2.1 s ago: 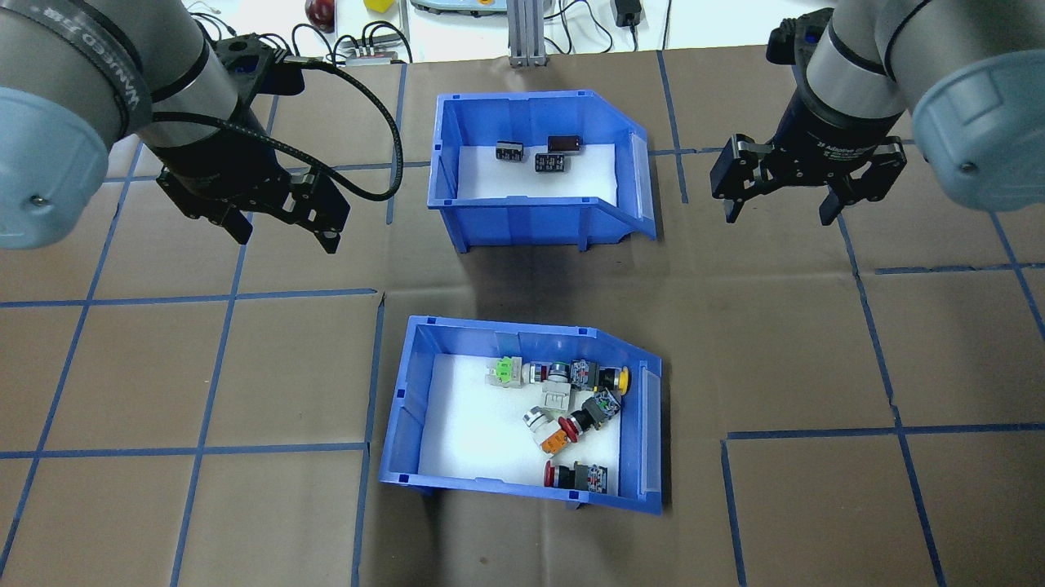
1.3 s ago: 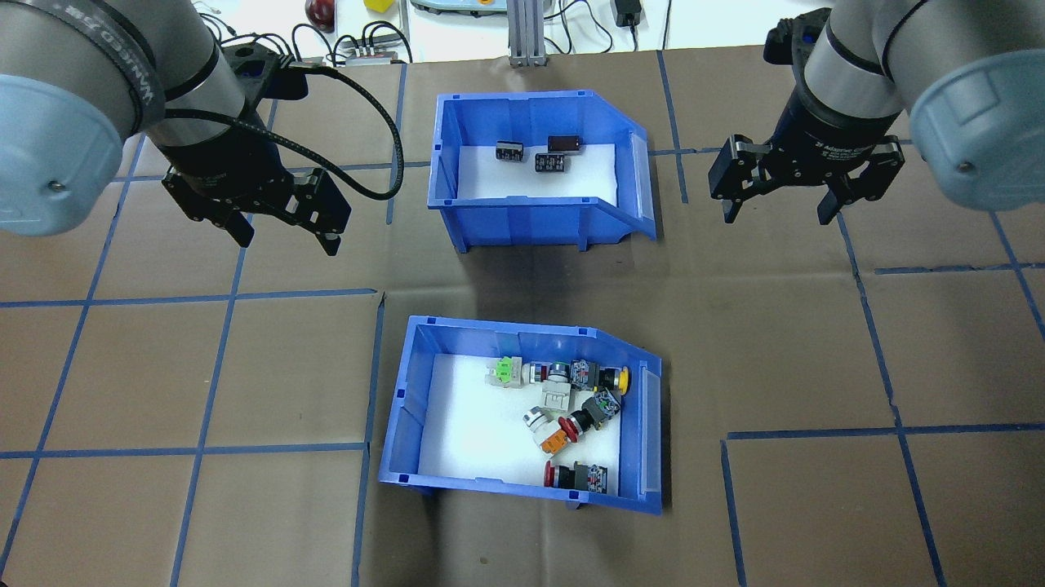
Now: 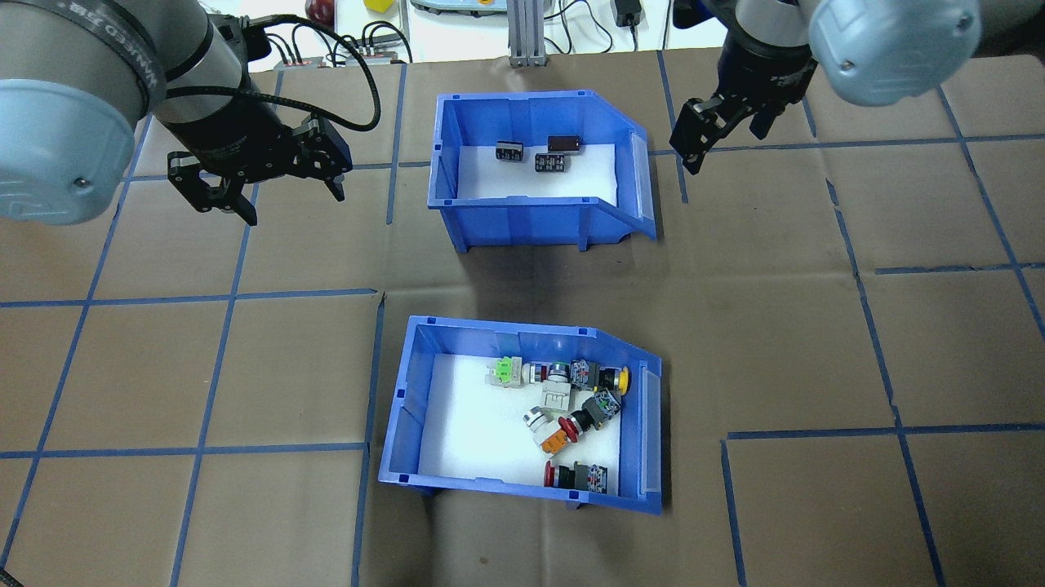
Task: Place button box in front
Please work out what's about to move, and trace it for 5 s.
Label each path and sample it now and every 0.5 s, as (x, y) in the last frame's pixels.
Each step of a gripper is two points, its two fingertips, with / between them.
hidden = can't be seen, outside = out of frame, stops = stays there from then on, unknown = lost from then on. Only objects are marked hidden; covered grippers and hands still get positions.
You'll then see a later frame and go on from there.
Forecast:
blue bin with push buttons: (524, 413) (524, 413) (524, 413) (524, 413) (524, 413) (524, 413) (524, 413) (524, 413) (524, 413) (526, 405) (521, 358)
blue bin with black capacitors: (540, 170) (540, 170) (540, 170) (540, 170) (540, 170) (540, 171) (549, 164) (589, 127) (690, 77) (785, 56) (855, 77)
robot's left gripper: (260, 219)/(339, 197) (289, 283)/(351, 232) (368, 392)/(405, 321) (457, 485)/(478, 403) (465, 540)/(480, 456) (477, 523)/(490, 443) (481, 528)/(491, 451) (478, 542)/(487, 475) (488, 512)/(493, 476) (499, 482)/(499, 482) (498, 438)/(499, 438)
robot's right gripper: (693, 168)/(756, 137) (605, 148)/(646, 103) (558, 179)/(577, 126) (519, 218)/(530, 166) (506, 238)/(513, 198) (514, 228)/(515, 221) (522, 216)/(522, 212) (563, 166)/(564, 162) (665, 120)/(665, 116) (767, 96)/(767, 92) (868, 112)/(867, 108)

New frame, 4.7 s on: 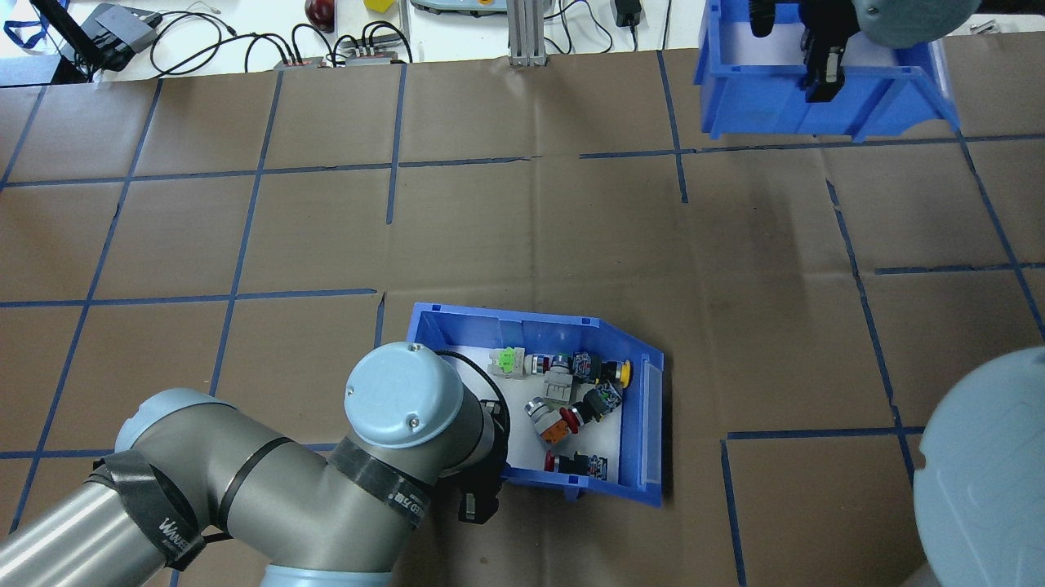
blue bin with push buttons: (527, 401) (516, 326) (522, 246) (540, 178) (544, 158) (542, 167) stops
blue bin with black capacitors: (825, 49) (878, 98) (896, 154) (882, 207) (870, 230) (870, 230) (869, 231) (857, 243) (829, 277) (792, 315) (723, 329)
robot's left gripper: (502, 475)/(502, 475) (486, 398)/(486, 397) (490, 306)/(490, 306) (519, 233)/(519, 233) (528, 212)/(528, 212) (528, 231)/(530, 202) (527, 229)/(531, 189) (516, 211)/(524, 158) (428, 167)/(472, 114) (311, 131)/(394, 111) (225, 117)/(318, 116)
robot's right gripper: (808, 94)/(808, 90) (898, 139)/(897, 135) (901, 213)/(900, 209) (887, 268)/(885, 263) (875, 291)/(873, 286) (874, 291)/(873, 286) (874, 290)/(873, 285) (864, 300)/(863, 295) (838, 341)/(836, 335) (795, 386)/(793, 380) (716, 400)/(716, 393)

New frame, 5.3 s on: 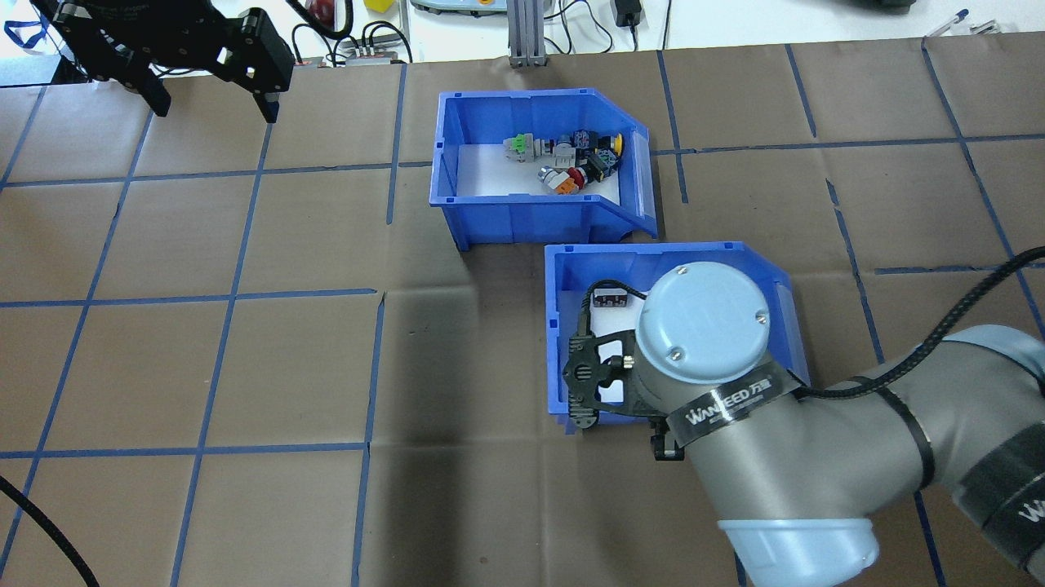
blue bin with black capacitors: (674, 336) (626, 356) (607, 364) stops
robot's left gripper: (173, 109)/(272, 115) (193, 122)/(290, 125) (232, 169)/(322, 173) (241, 207)/(330, 212) (234, 221)/(324, 227) (234, 210)/(324, 216) (229, 193)/(320, 199) (228, 177)/(319, 182) stops
robot's right gripper: (661, 412)/(661, 405) (609, 435)/(608, 428) (591, 449)/(590, 431) (581, 474)/(581, 399) (585, 454)/(587, 376) (637, 401)/(650, 325) (714, 307)/(747, 240) (761, 240)/(819, 189) (781, 190)/(860, 165) (786, 159)/(876, 158) (728, 155)/(815, 158)

